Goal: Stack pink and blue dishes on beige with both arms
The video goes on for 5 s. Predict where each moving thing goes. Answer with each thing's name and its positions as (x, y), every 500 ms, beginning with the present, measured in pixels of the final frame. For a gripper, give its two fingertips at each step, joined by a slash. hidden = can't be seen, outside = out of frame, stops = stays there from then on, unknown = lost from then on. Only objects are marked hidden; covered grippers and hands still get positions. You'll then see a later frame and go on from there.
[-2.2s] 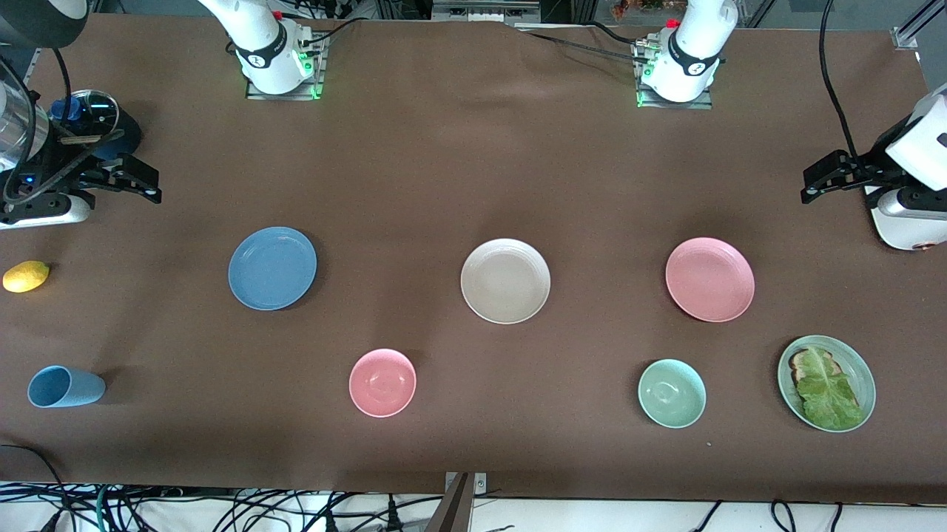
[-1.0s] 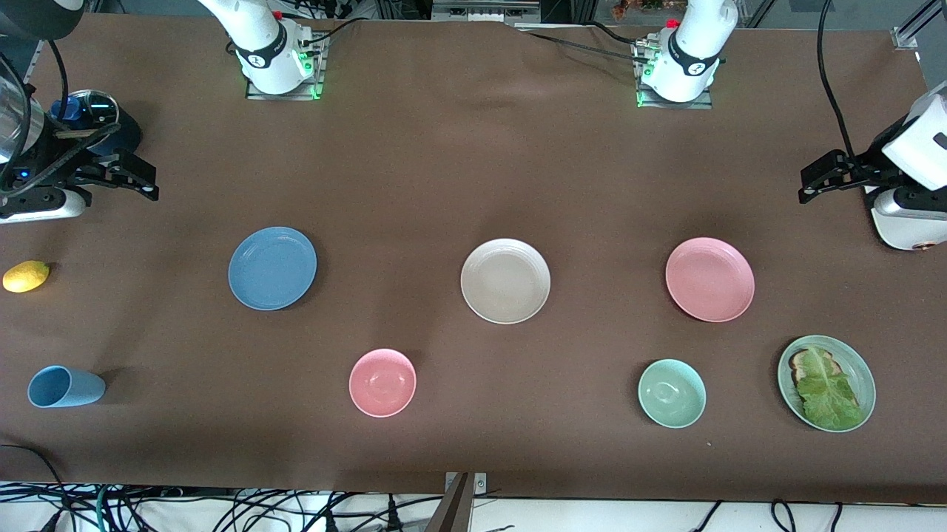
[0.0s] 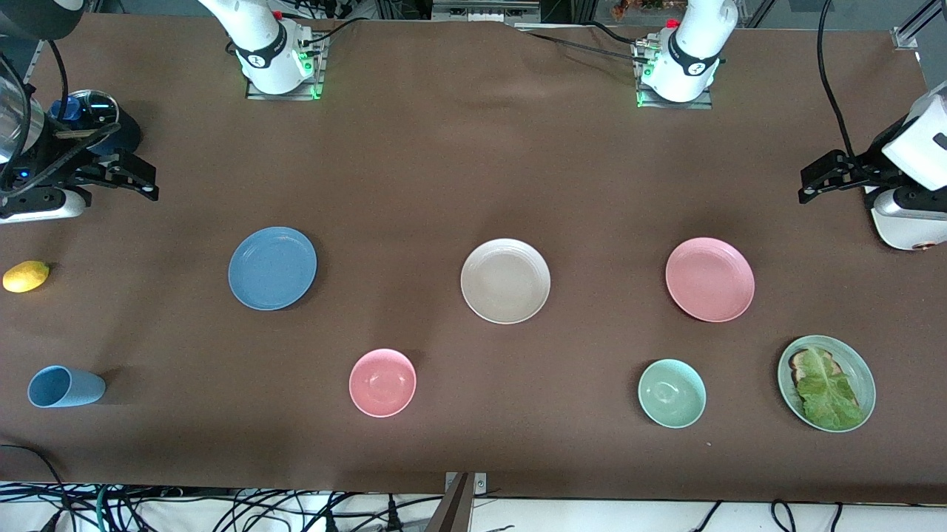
pink plate: (710, 279) (710, 279) (710, 279) (710, 279) (710, 279) (710, 279) (710, 279) (709, 279) (700, 272) (670, 268) (609, 268)
robot's left gripper: (802, 197)/(863, 202) (801, 198)/(862, 203) (801, 198)/(861, 203) (788, 207)/(846, 216) (772, 244)/(819, 251) (748, 260)/(788, 268) (739, 256)/(776, 263) (731, 261)/(754, 266) (742, 268)/(747, 269) (725, 270)/(727, 271) (668, 270)/(671, 270)

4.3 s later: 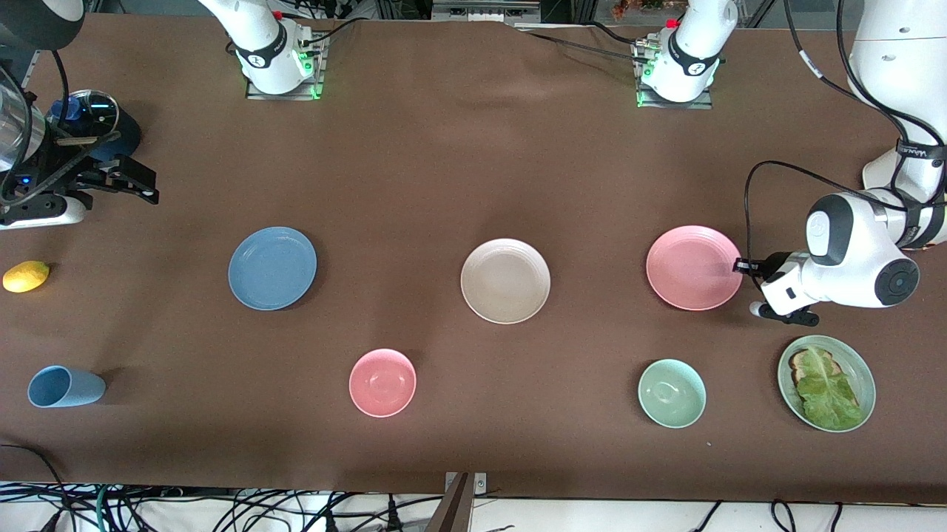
pink plate: (694, 267) (632, 268) (571, 269) (526, 270) (515, 275) (505, 279) stops
blue plate: (272, 267) (272, 267) (272, 267) (272, 267) (272, 267) (272, 267) (272, 267) (271, 269) (266, 273) (262, 278) (307, 278)
robot's left gripper: (736, 267)/(739, 268) (697, 272)/(700, 272) (616, 261)/(618, 261) (559, 262)/(561, 262) (554, 262)/(560, 262) (553, 274)/(587, 275) (604, 286)/(645, 283) (685, 272)/(728, 273) (760, 251)/(810, 257) (810, 230)/(867, 235) (817, 196)/(881, 208)
robot's right gripper: (93, 204)/(154, 198) (98, 207)/(157, 202) (108, 212)/(165, 207) (138, 239)/(190, 234) (166, 259)/(212, 256) (191, 273)/(232, 270) (211, 279)/(249, 276) (222, 274)/(247, 272) (231, 274)/(234, 274) (214, 277)/(215, 277) (241, 285)/(243, 285)

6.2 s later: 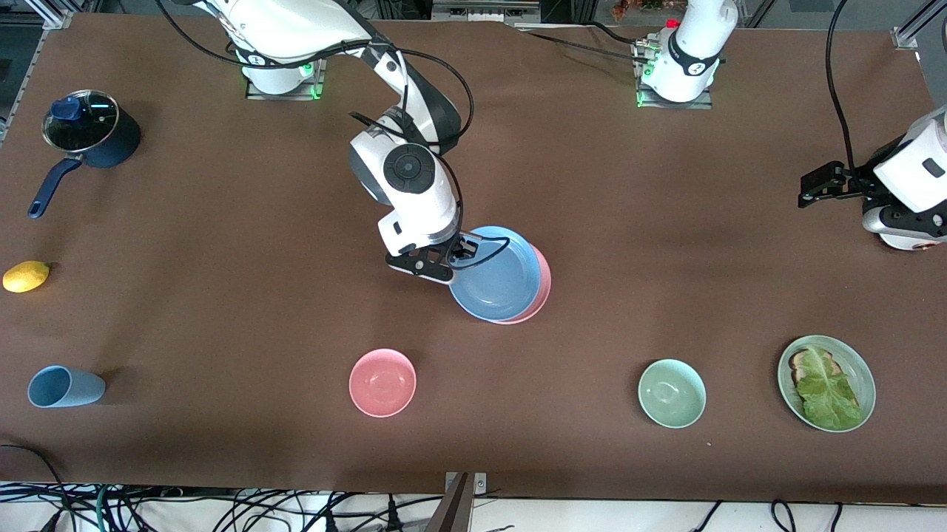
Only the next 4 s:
robot's right gripper: (449, 258)/(450, 258) (460, 252)/(462, 253) (466, 252)/(467, 253) (456, 249)/(476, 257) (399, 262)/(439, 276) (254, 279)/(302, 288) (154, 222)/(211, 224) (94, 195)/(152, 194) (99, 193)/(157, 193)

